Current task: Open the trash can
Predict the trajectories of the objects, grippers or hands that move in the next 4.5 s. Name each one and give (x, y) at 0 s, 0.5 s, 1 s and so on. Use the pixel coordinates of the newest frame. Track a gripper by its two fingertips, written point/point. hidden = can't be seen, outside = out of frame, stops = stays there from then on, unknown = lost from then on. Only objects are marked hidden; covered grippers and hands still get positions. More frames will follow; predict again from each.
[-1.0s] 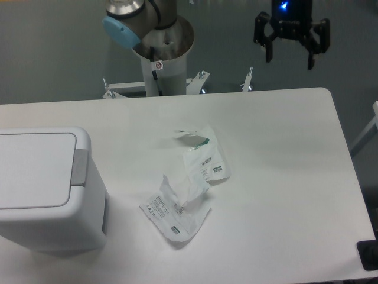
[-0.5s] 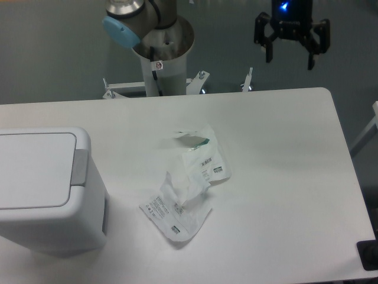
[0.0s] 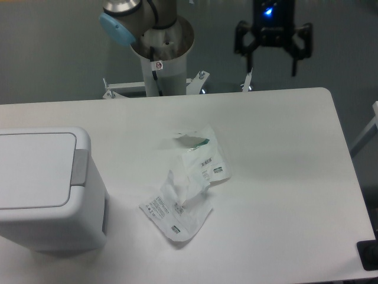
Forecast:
gripper: (297, 71)/(256, 68) (236, 102)/(193, 105) (166, 156)/(119, 160) (135, 164)/(88, 170) (130, 168)/(83, 173) (131, 171)/(84, 176) (132, 172)/(86, 177) (132, 174)/(86, 179) stops

